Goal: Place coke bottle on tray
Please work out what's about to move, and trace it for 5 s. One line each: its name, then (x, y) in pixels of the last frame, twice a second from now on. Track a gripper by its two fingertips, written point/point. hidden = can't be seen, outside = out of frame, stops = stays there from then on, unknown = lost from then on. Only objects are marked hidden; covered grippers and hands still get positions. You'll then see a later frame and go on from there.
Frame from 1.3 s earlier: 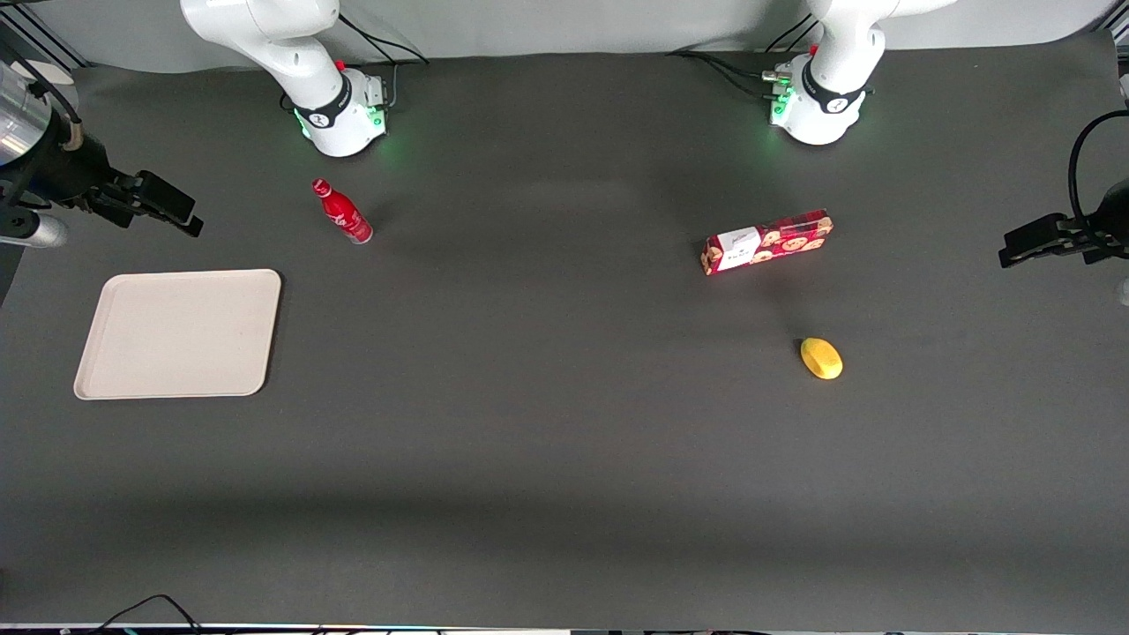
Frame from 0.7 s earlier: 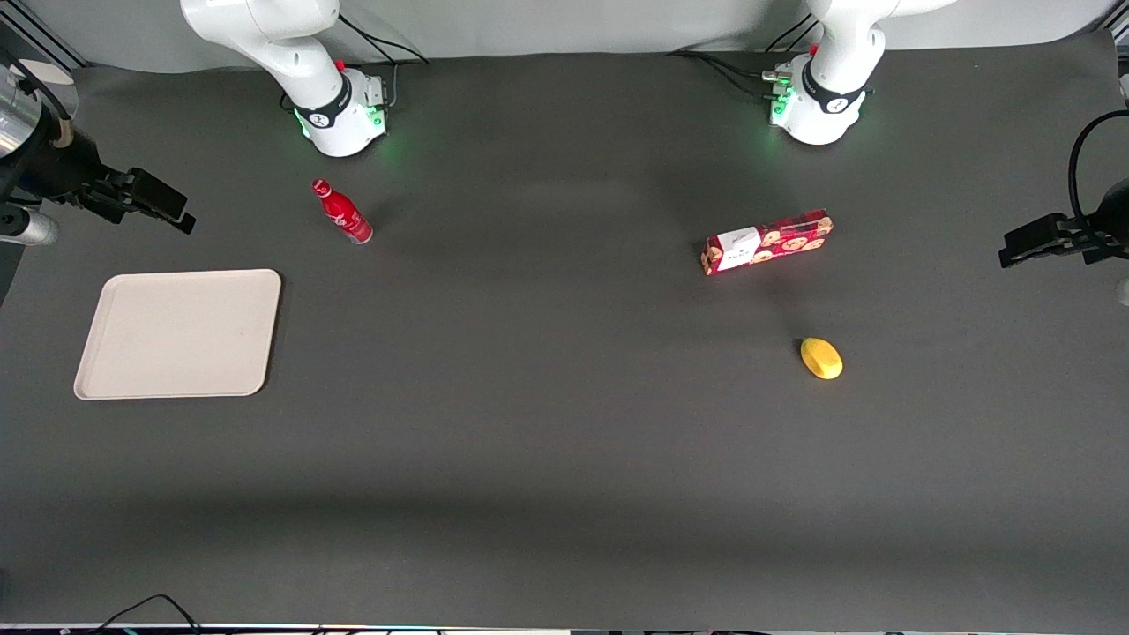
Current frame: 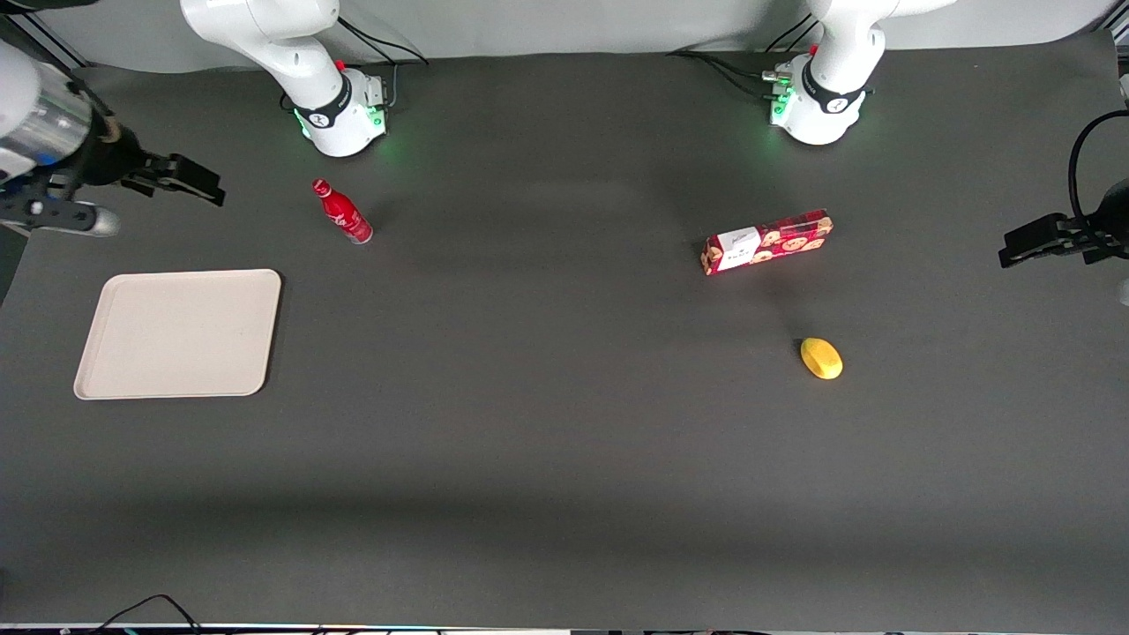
red coke bottle: (344, 213) (344, 213) (344, 213) (344, 213) (344, 213) (344, 213) (344, 213) (344, 213) (344, 213) (345, 213) (311, 209)
gripper: (160, 190)/(223, 198) (250, 198)/(302, 204) (291, 212)/(337, 218) (299, 203)/(343, 210) (294, 191)/(338, 198) (293, 184)/(337, 191) (300, 192)/(343, 199) (308, 193)/(339, 200) (314, 194)/(339, 199) stops

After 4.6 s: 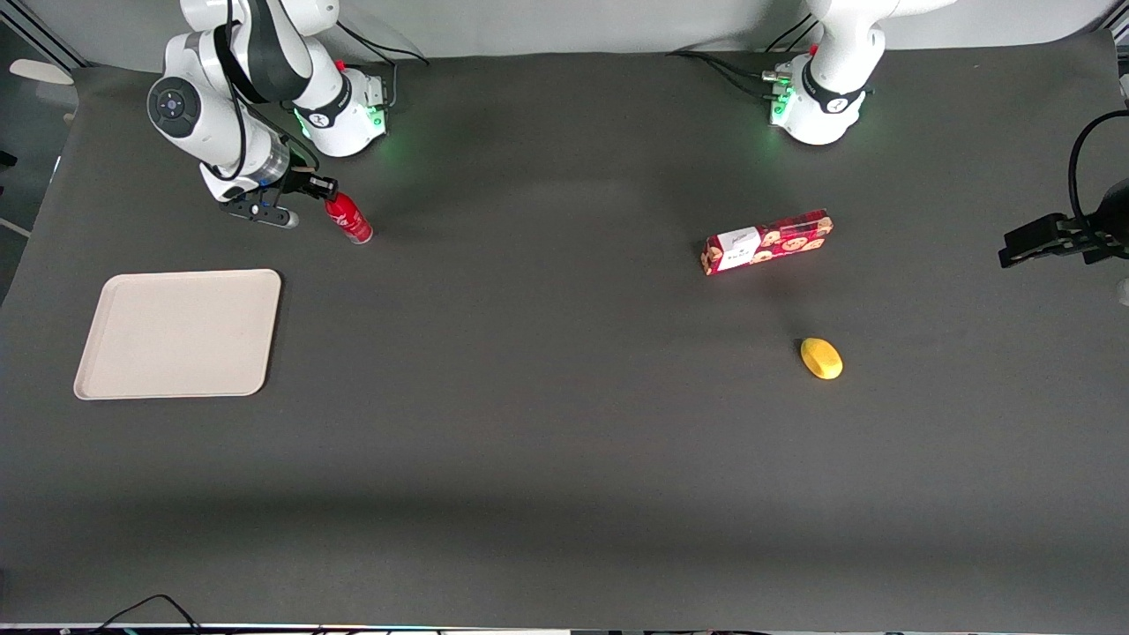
red coke bottle: (346, 213) (297, 208) (247, 202) (198, 196) (63, 179) (8, 237) (40, 307) (75, 318) (82, 311) (88, 304) (88, 303)
gripper: (320, 195)/(334, 198) (316, 191)/(330, 194) (279, 186)/(295, 188) (153, 166)/(173, 166) outside/(15, 145) outside outside/(9, 299) (37, 308)/(54, 303) (37, 297)/(54, 292) (35, 298)/(59, 290) (12, 301)/(63, 285)

